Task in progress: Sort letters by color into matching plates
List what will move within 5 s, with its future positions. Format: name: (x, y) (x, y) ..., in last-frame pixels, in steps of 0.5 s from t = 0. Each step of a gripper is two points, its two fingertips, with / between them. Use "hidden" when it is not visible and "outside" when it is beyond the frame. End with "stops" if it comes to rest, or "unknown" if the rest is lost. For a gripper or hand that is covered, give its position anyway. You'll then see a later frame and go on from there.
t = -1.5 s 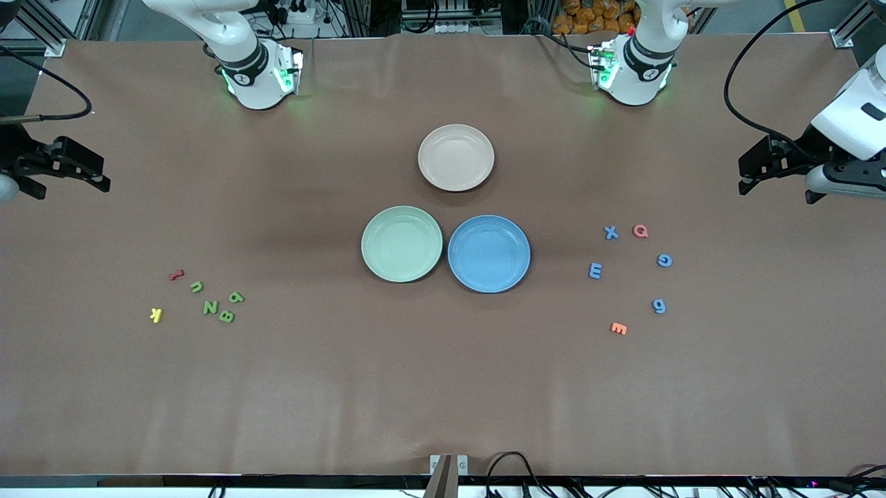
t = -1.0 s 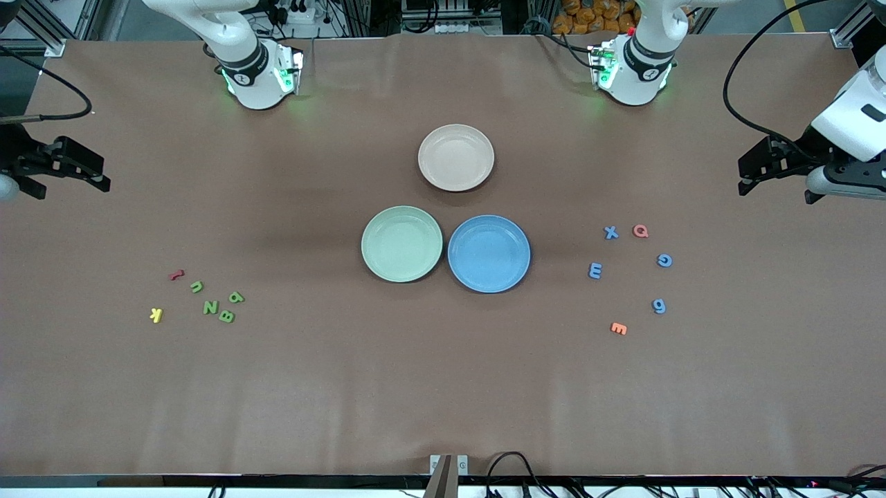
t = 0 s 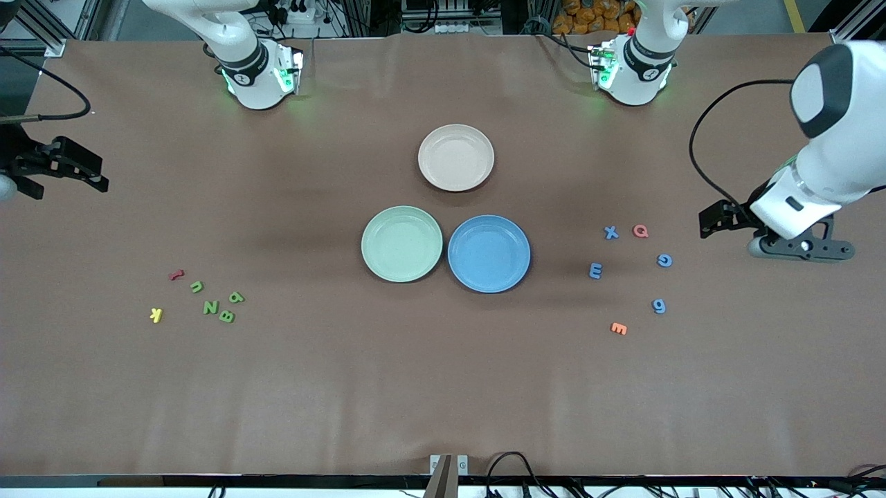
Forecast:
robot's left gripper: (703, 235)/(753, 239) (682, 256)/(726, 259) (674, 274)/(715, 273) (684, 293)/(723, 289) (673, 306)/(710, 301) (651, 313)/(685, 304) stops
robot's right gripper: (42, 193)/(99, 187) (45, 216)/(102, 211) (62, 251)/(116, 246) (118, 292)/(162, 291) (157, 284)/(196, 283) (183, 285)/(217, 285) (190, 280)/(223, 282) (189, 281)/(222, 283) (188, 281)/(220, 283) (194, 284)/(216, 285) (199, 286)/(210, 287)

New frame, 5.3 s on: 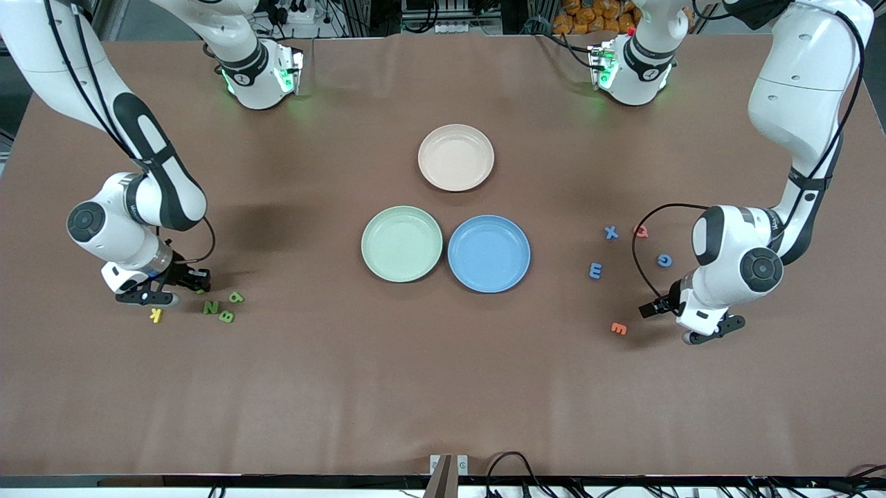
green letter u: (197, 286) hidden hidden (336, 252) (373, 238) (385, 239) stops
robot's left gripper: (645, 313)/(676, 300) (642, 312)/(672, 300) (655, 310)/(664, 307) (653, 313)/(663, 310) (625, 304)/(635, 301) (565, 287)/(574, 283) (531, 272)/(541, 268) (488, 251)/(498, 247) (479, 253)/(506, 242) (537, 270)/(574, 264) (566, 262)/(602, 262)
robot's right gripper: (200, 287)/(211, 287) (218, 290)/(229, 291) (275, 279)/(287, 280) (334, 252)/(346, 253) (377, 229)/(389, 229) (377, 229)/(398, 229) (352, 240)/(388, 241) (284, 273)/(321, 275) (227, 288)/(264, 291) (202, 293)/(238, 298) (212, 299)/(247, 303)

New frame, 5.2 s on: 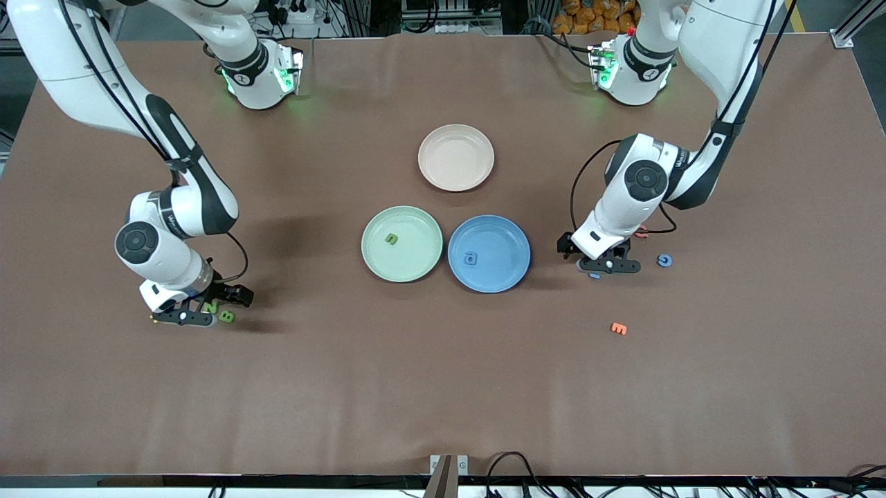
blue letter E: (595, 271) (595, 271) (595, 271) hidden hidden hidden hidden hidden hidden hidden (496, 241)
robot's left gripper: (565, 257)/(601, 259) (578, 256)/(614, 261) (574, 261)/(608, 267) (580, 266)/(615, 273) (587, 273)/(606, 276) (590, 274)/(600, 276) (583, 277)/(593, 278) (562, 274)/(572, 274) (533, 265)/(543, 264) (506, 247)/(516, 247) (487, 225)/(507, 223)
robot's right gripper: (215, 300)/(249, 304) (221, 299)/(254, 303) (232, 302)/(247, 303) (233, 302)/(246, 303) (239, 304)/(253, 305) (302, 290)/(316, 292) (361, 263)/(375, 264) (384, 247)/(399, 248) (372, 244)/(408, 247) (320, 275)/(356, 277) (263, 295)/(300, 297)

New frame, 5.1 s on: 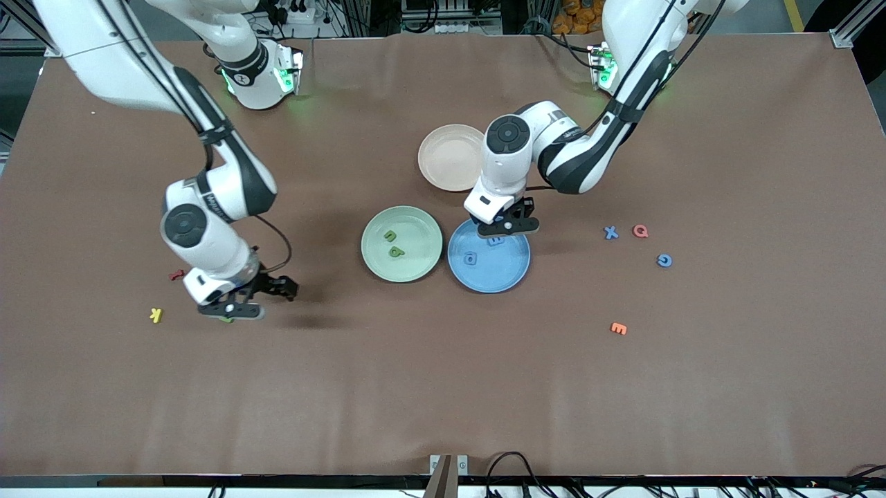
robot's left gripper: (487, 226)/(509, 223) (500, 234)/(536, 231) (528, 243)/(565, 239) (588, 257)/(625, 250) (595, 246)/(630, 238) (589, 233)/(623, 225) (592, 231)/(627, 226) (591, 232)/(625, 229) stops
robot's right gripper: (256, 296)/(293, 299) (217, 304)/(253, 306) (205, 312)/(242, 315) (209, 315)/(246, 317) (214, 316)/(242, 318) (216, 317)/(240, 318) (212, 319)/(237, 320) (217, 319)/(242, 320) (221, 319)/(245, 320) (220, 320)/(244, 321) (221, 322)/(236, 322)

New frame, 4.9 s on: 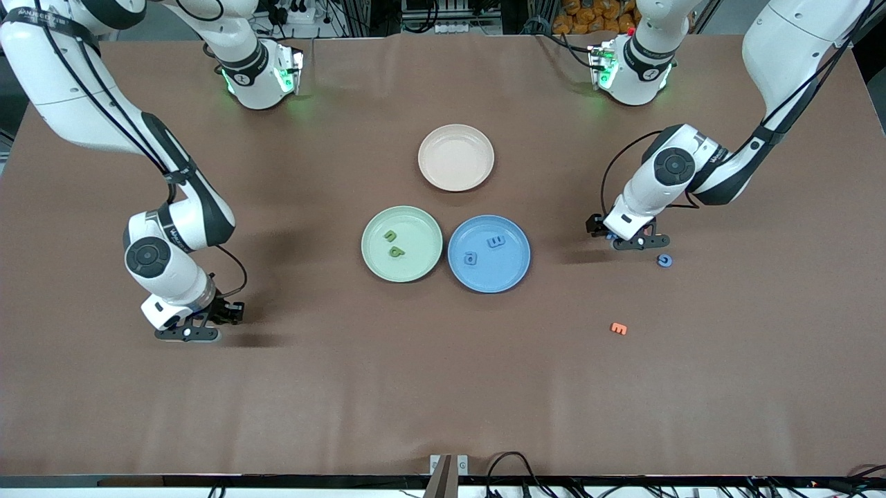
blue letter X: (611, 232) (611, 232) (611, 232) hidden hidden hidden hidden hidden (478, 250) stops
robot's left gripper: (594, 234)/(625, 231) (602, 236)/(614, 235) (602, 240)/(614, 239) (594, 253)/(606, 252) (558, 251)/(571, 250) (524, 248)/(537, 246) (501, 247)/(514, 245) (483, 244)/(496, 242) (469, 243)/(487, 240) (499, 277)/(534, 265) (568, 299)/(604, 284)
robot's right gripper: (222, 321)/(237, 322) (220, 322)/(234, 323) (219, 323)/(233, 323) (220, 325)/(234, 326) (238, 323)/(252, 324) (293, 301)/(308, 301) (363, 268)/(378, 268) (386, 248)/(404, 248) (366, 253)/(403, 253) (300, 286)/(337, 289) (243, 304)/(282, 305)

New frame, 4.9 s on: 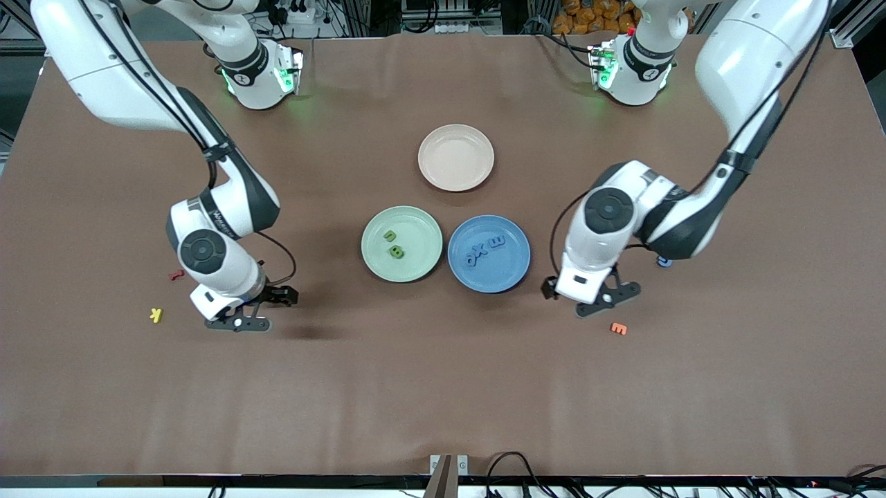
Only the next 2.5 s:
robot's left gripper: (554, 295)/(590, 280) (604, 304)/(642, 289) (648, 293)/(688, 282) (668, 278)/(707, 272) (647, 265)/(683, 263) (643, 256)/(679, 258)
robot's right gripper: (253, 302)/(290, 304) (221, 311)/(260, 308) (190, 317)/(229, 312) stops

